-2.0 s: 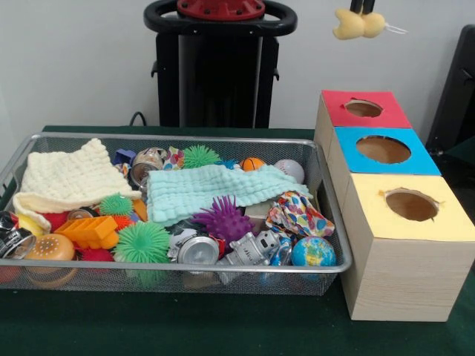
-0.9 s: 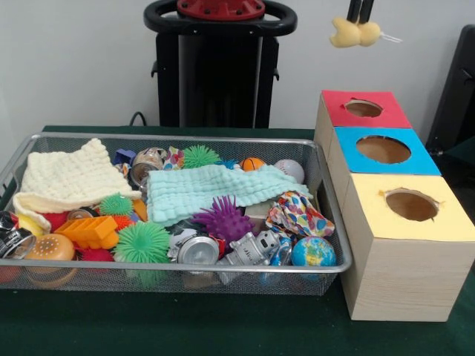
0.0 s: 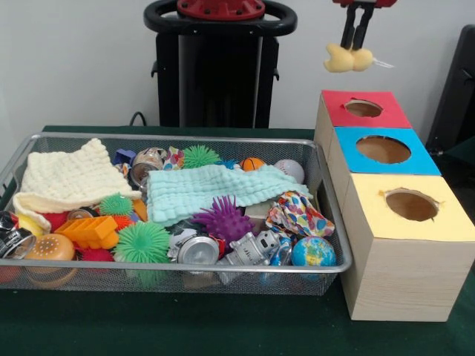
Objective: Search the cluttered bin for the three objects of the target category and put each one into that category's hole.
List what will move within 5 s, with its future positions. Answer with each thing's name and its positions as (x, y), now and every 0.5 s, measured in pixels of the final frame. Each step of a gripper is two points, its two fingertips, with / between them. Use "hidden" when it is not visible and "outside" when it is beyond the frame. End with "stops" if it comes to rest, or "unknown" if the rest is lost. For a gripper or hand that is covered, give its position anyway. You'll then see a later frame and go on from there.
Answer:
yellow plush toy: (347, 59) (342, 80) (338, 90) (337, 93) (339, 93) (340, 94) (340, 96) (341, 97) (343, 98) (347, 99) (349, 99)
gripper: (346, 47)/(346, 47) (342, 70)/(342, 70) (336, 80)/(336, 80) (334, 83)/(334, 83) (340, 84)/(340, 84) (341, 84)/(341, 84) (341, 88)/(341, 88) (344, 89)/(344, 89) (346, 89)/(346, 89) (350, 88)/(350, 88) (355, 90)/(355, 90)

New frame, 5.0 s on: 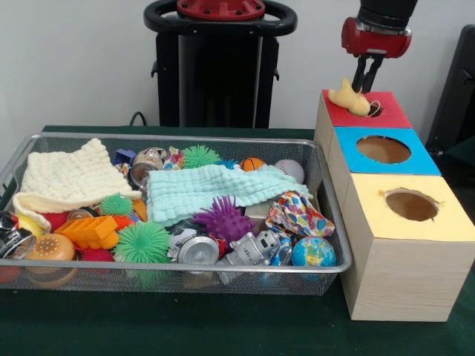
gripper: (355, 90)/(355, 90) (355, 91)/(355, 91) (358, 89)/(358, 89) (362, 89)/(362, 89) (372, 91)/(353, 89) (376, 90)/(356, 87) (375, 89)/(354, 86) (373, 82)/(352, 79) (373, 76)/(351, 72) (360, 69)/(336, 65) (347, 70)/(321, 66)

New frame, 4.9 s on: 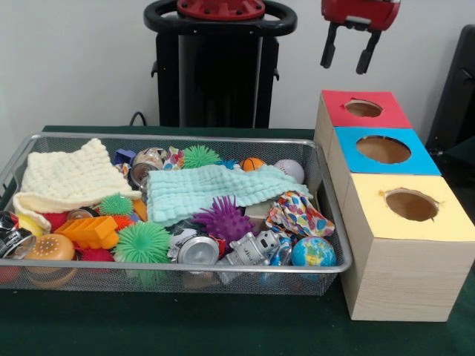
gripper: (350, 69)/(325, 65) (338, 73)/(311, 68) (328, 83)/(300, 78) (323, 95)/(294, 90) (319, 96)/(289, 91) (323, 97)/(292, 92) (319, 104)/(287, 98) (299, 115)/(265, 108) (266, 124)/(233, 117) (250, 131)/(219, 124) (247, 145)/(216, 138)

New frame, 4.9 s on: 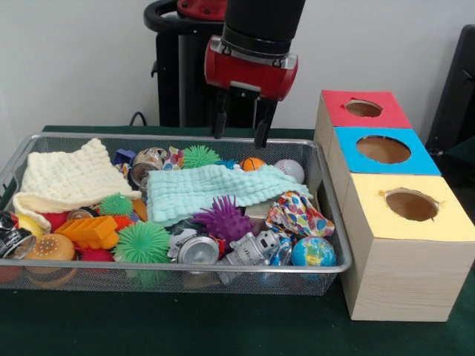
gripper: (247, 142)/(216, 135) (258, 168)/(227, 162) (263, 187)/(233, 182) (258, 191)/(229, 186) (242, 195)/(213, 190) (231, 214)/(204, 209) (230, 217)/(204, 213) (231, 218)/(205, 214) (232, 218)/(205, 215) (233, 215)/(206, 212) (236, 197)/(209, 195)

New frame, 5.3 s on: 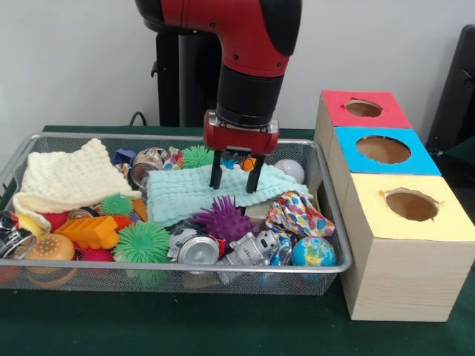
gripper: (240, 190)/(214, 187) (246, 186)/(220, 184) (244, 184)/(219, 182) (243, 183)/(218, 182) (242, 187)/(218, 186) (244, 195)/(219, 194) (232, 195)/(231, 195) (231, 195)/(231, 195) (232, 193)/(232, 193) (236, 187)/(236, 187) (238, 173)/(238, 173)

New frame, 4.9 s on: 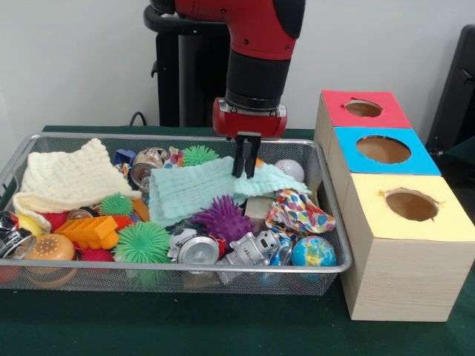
mint green cloth: (217, 185) (216, 181) (213, 175) (204, 170) (193, 164) (184, 159) (169, 156) (141, 151) (106, 147) (68, 145) (56, 150)
gripper: (239, 176)/(239, 176) (235, 157)/(235, 157) (228, 139)/(228, 139) (210, 128)/(210, 128) (184, 114)/(184, 114) (168, 107)/(168, 107) (150, 104)/(150, 104) (118, 101)/(118, 101) (76, 97)/(76, 97) (37, 93)/(37, 93) (24, 98)/(24, 98)

